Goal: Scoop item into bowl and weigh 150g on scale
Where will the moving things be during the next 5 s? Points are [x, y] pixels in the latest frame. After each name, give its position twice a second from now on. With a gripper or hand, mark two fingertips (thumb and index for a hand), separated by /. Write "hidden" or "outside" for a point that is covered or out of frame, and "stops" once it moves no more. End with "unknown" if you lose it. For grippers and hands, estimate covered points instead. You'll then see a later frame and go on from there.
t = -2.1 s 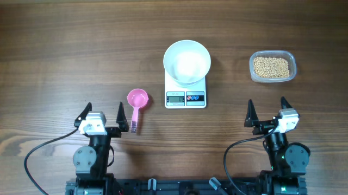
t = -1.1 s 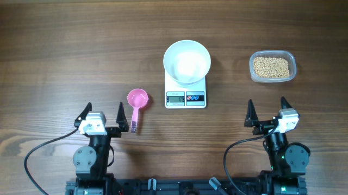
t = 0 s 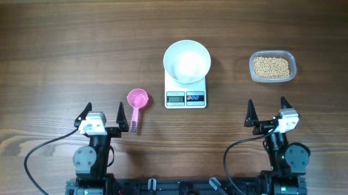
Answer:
robot's left gripper: [91, 103]/[120, 103] [90, 101]/[120, 101] [74, 94]/[110, 96] [73, 103]/[111, 110] [100, 93]/[131, 104] [114, 103]/[139, 89] [103, 123]/[130, 108] [106, 124]/[131, 109] [111, 117]/[135, 104] [116, 118]/[138, 107] [124, 115]/[145, 105]

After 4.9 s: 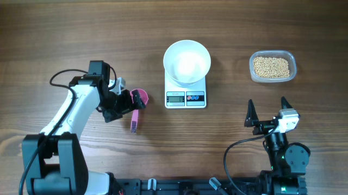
human hand: outside outside outside outside outside outside outside outside [192, 123]/[198, 106] [186, 119]/[191, 99] [187, 118]/[194, 99]
robot's left gripper: [123, 115]/[145, 106] [127, 119]/[146, 110] [128, 117]/[146, 110] [127, 119]/[148, 111] [130, 116]/[145, 109] [125, 118]/[146, 109] [110, 112]/[132, 99] [71, 116]/[93, 94] [67, 117]/[88, 94] stops

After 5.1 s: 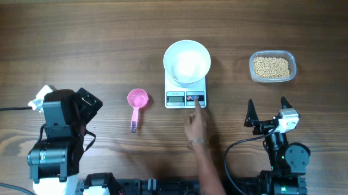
human hand: [187, 118]/[196, 100] [204, 183]/[201, 165] outside outside outside outside outside outside outside outside outside
robot's left gripper: [66, 116]/[88, 93] [66, 117]/[88, 93] [74, 109]/[95, 87] [86, 115]/[107, 95] [97, 117]/[117, 97] [115, 115]/[134, 101] [123, 116]/[139, 105] [132, 117]/[143, 111] [134, 115]/[142, 111] [135, 114]/[141, 112] [137, 114]/[139, 113]

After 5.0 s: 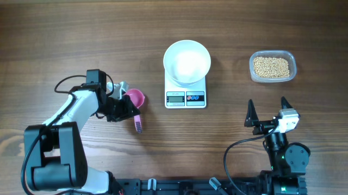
pink measuring scoop: [135, 105] [135, 106] [138, 85] [141, 63] [138, 50] [133, 40] [129, 30] [126, 25] [131, 24] stops
robot's left gripper: [137, 114]/[139, 113] [142, 113]/[142, 113] [149, 89]/[149, 89] [150, 66]/[150, 66] [148, 61]/[148, 61] [143, 43]/[143, 43] [141, 40]/[141, 40] [142, 33]/[142, 33] [145, 31]/[145, 31] [143, 29]/[143, 29] [140, 23]/[140, 23]
robot's right gripper: [251, 100]/[281, 97] [251, 100]/[281, 97] [251, 100]/[281, 97] [251, 100]/[281, 97] [268, 101]/[286, 91] [259, 64]/[284, 59] [231, 42]/[237, 37] [209, 44]/[213, 50] [219, 32]/[235, 48] [224, 56]/[249, 66] [203, 31]/[217, 42]

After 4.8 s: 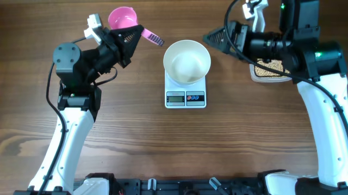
pink measuring scoop: [129, 24] [135, 20] [140, 17] [143, 15] stops
robot's left gripper: [142, 28]/[142, 28] [144, 20]/[144, 19] [154, 19]/[154, 19] [155, 18]/[155, 18] [156, 17]/[156, 17] stops
robot's right gripper: [204, 38]/[221, 46] [183, 25]/[192, 34] [169, 27]/[176, 36] [166, 22]/[171, 30] [166, 21]/[170, 28] [161, 23]/[165, 30] [164, 20]/[167, 26] stops

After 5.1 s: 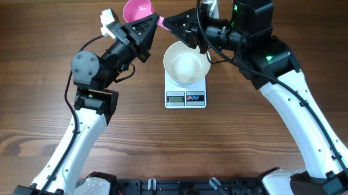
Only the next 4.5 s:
pink measuring scoop: [145, 15] [145, 15] [166, 2] [226, 2] [265, 28] [288, 49] [299, 47] hidden hidden hidden
robot's left gripper: [157, 16]/[157, 16] [160, 20]/[155, 13] [162, 34]/[158, 18] [159, 44]/[164, 29] [153, 61]/[167, 53] [107, 58]/[133, 50] [88, 53]/[88, 53] [106, 67]/[106, 67] [162, 94]/[162, 94] [189, 100]/[189, 100]
robot's right gripper: [165, 22]/[166, 24] [165, 23]/[166, 23] [187, 9]/[187, 9] [243, 11]/[243, 11] [276, 44]/[276, 44] [290, 54]/[291, 54] [298, 52]/[299, 52] [307, 54]/[308, 54] [310, 60]/[310, 60] [309, 60]/[309, 60]

